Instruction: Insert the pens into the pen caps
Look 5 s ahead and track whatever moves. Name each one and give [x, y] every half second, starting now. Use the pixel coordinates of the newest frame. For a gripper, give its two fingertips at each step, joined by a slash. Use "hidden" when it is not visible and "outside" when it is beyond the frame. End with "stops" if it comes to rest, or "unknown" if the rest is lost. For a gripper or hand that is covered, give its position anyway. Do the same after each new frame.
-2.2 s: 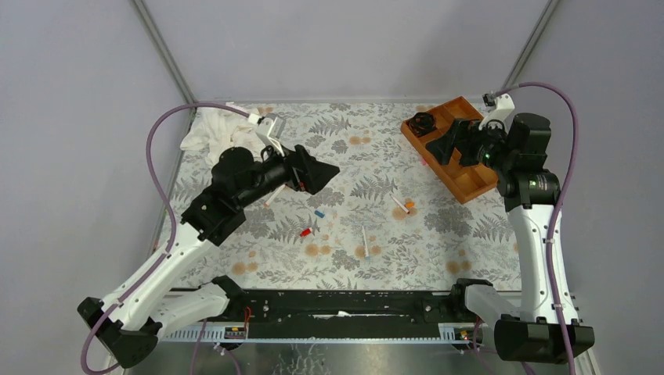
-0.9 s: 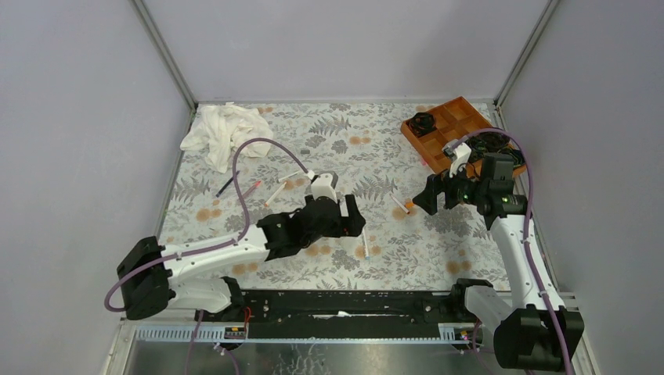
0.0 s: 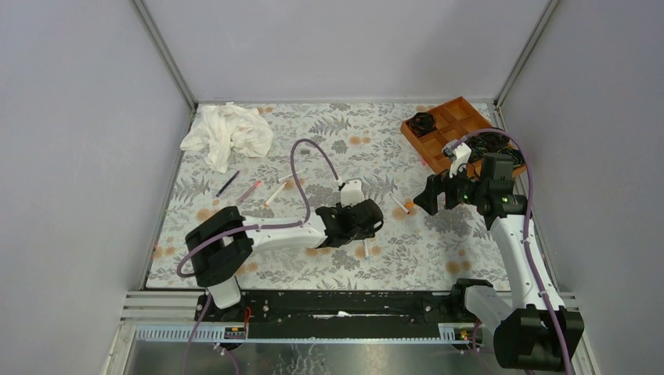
white pen: [365, 241] [365, 241] [365, 241] hidden [360, 227] [369, 219] [377, 212] [379, 212] [382, 214] [386, 219] [388, 224]
robot's left gripper: [357, 228]/[370, 227] [358, 236]/[367, 236] [359, 236]/[364, 236] [362, 236]/[362, 236] [362, 221]/[362, 221] [365, 210]/[365, 210] [378, 205]/[378, 205] [380, 207]/[380, 207] [353, 212]/[367, 208] [369, 214]/[377, 225] [393, 213]/[393, 213]
robot's right gripper: [414, 200]/[434, 187] [414, 200]/[434, 188] [414, 201]/[434, 188] [414, 201]/[433, 188] [401, 213]/[413, 203] [379, 225]/[385, 223] [375, 220]/[381, 221] [378, 219]/[378, 219] [379, 217]/[379, 216] [384, 226]/[384, 226] [385, 231]/[385, 231]

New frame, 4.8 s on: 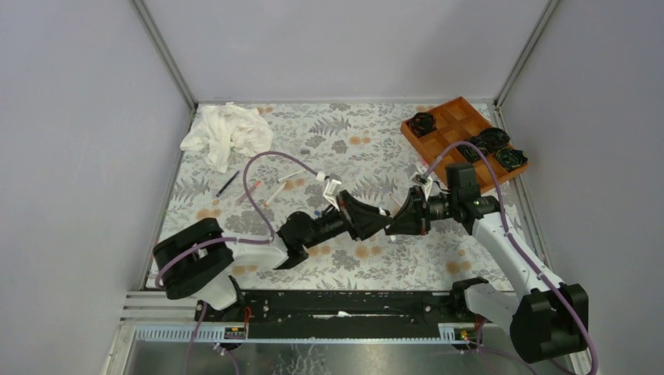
white pen: [387, 224] [391, 225] [391, 220] [390, 216] [390, 216] [391, 214] [391, 211] [398, 208] [401, 206] stops
robot's left gripper: [390, 211]/[392, 216] [394, 212]/[394, 212] [391, 204]/[391, 204] [391, 203]/[391, 203] [391, 203]/[391, 203] [390, 202]/[390, 202] [357, 200]/[365, 206] [313, 198]/[332, 192] [324, 189]/[338, 200] [318, 204]/[320, 220] [318, 204]/[318, 219]
robot's right gripper: [385, 230]/[385, 229] [385, 229]/[383, 222] [383, 222]/[382, 219] [383, 221]/[382, 218] [382, 222]/[381, 218] [382, 221]/[381, 220] [384, 217]/[384, 214] [393, 214]/[394, 212] [396, 212]/[397, 210] stops

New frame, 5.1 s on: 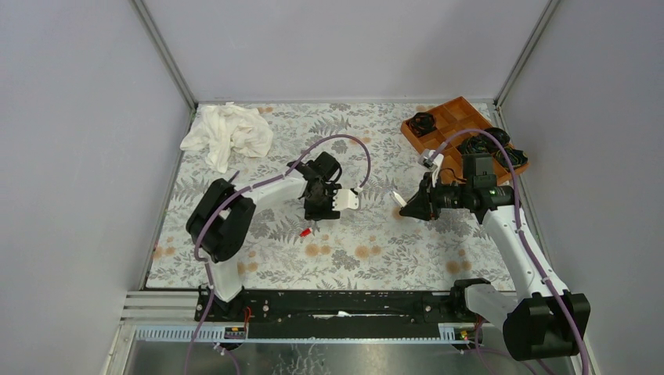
white pen: [404, 204] [404, 202] [404, 202] [404, 202] [405, 201] [405, 201] [405, 201] [404, 202] [395, 209] [384, 214] [380, 212]
blue pen cap: hidden hidden hidden hidden [322, 206] [322, 206] [320, 207] [324, 206] [339, 200] [354, 191] [363, 187]
robot's left gripper: [319, 205]/[318, 219] [320, 210]/[320, 215] [322, 207]/[323, 208] [315, 204]/[324, 208] [321, 203]/[326, 205] [321, 204]/[324, 205] [321, 204]/[323, 205] [324, 209]/[324, 209] [346, 192]/[346, 192] [352, 184]/[352, 184] [358, 177]/[358, 177]
robot's right gripper: [400, 211]/[401, 209] [401, 210]/[402, 208] [402, 211]/[403, 209] [401, 211]/[402, 209] [403, 210]/[403, 208] [403, 210]/[403, 208] [402, 210]/[403, 208] [402, 209]/[403, 207] [389, 220]/[390, 218] [376, 218]/[376, 217] [374, 218]/[375, 217]

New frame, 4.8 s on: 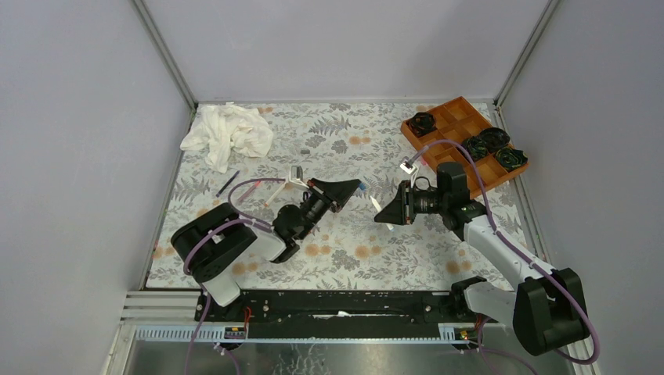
blue pen cap: [362, 186] [365, 187] [367, 188] [367, 188] [367, 188] [366, 187] [368, 188] [371, 190] [375, 192] [380, 195] [380, 196]
robot's left gripper: [357, 178]/[357, 178] [360, 178]/[360, 178] [362, 180]/[362, 180] [363, 181]/[363, 181] [363, 181]/[363, 181] [361, 179]/[361, 179] [363, 181]/[363, 181] [367, 182]/[367, 182] [374, 183]/[374, 183] [380, 189]/[380, 189] [380, 191]/[380, 191]

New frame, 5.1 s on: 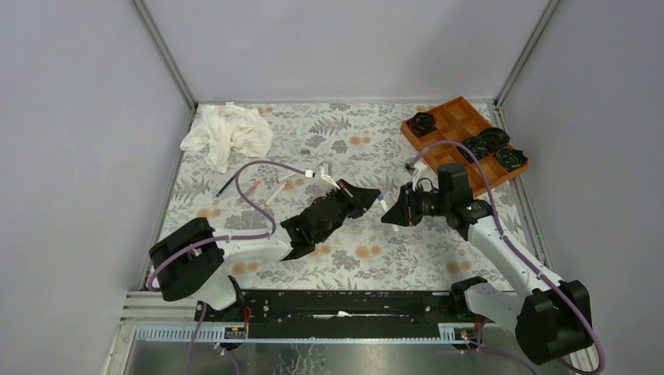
white pen: [388, 212] [385, 209] [384, 210] [384, 213] [384, 213] [387, 215] [393, 219] [395, 225] [396, 231] [398, 235] [401, 238]
blue pen cap: [380, 196] [376, 190] [375, 193] [375, 197] [375, 197] [377, 198] [384, 202] [386, 207] [387, 213] [391, 216] [396, 218]
robot's left gripper: [379, 192]/[379, 192] [371, 196]/[377, 192] [345, 192]/[356, 192] [368, 191]/[377, 191] [374, 188]/[377, 188] [380, 187]/[380, 187] [386, 193]/[386, 193] [393, 200]/[393, 200] [390, 209]/[390, 209] [400, 215]/[400, 215] [402, 213]/[402, 213]
robot's right gripper: [382, 218]/[383, 217] [380, 214]/[381, 213] [377, 219]/[378, 217] [377, 220]/[377, 218] [377, 220]/[377, 218] [378, 218]/[378, 217] [385, 223]/[385, 222] [387, 230]/[387, 229] [388, 233]/[388, 232] stops

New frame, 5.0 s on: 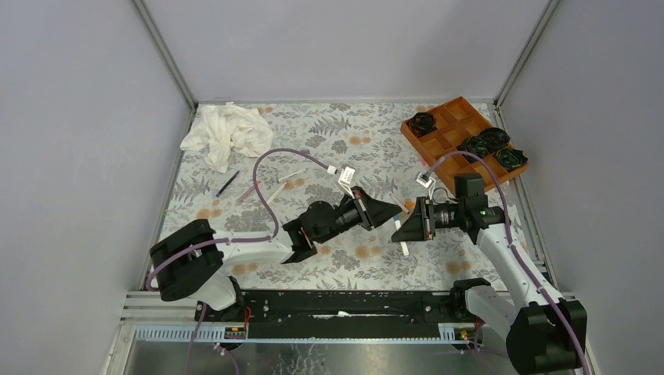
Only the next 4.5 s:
white pen: [402, 237] [408, 233] [414, 223] [412, 216] [407, 215] [399, 226] [390, 237] [386, 242] stops
blue pen cap: [396, 218] [393, 224] [378, 245] [302, 270] [278, 277] stops
robot's left gripper: [402, 213]/[402, 213] [404, 223]/[404, 223] [390, 247]/[392, 248] [358, 241]/[366, 241] [335, 233]/[349, 234] [309, 237]/[322, 236] [297, 251]/[310, 248] [288, 259]/[301, 255] [272, 274]/[283, 269] [277, 277]/[282, 274]
robot's right gripper: [391, 235]/[391, 234] [396, 229]/[395, 228] [392, 209]/[393, 207] [395, 202]/[396, 201] [386, 210]/[388, 208] [372, 228]/[373, 226] [373, 230]/[379, 224] [371, 227]/[380, 213] stops

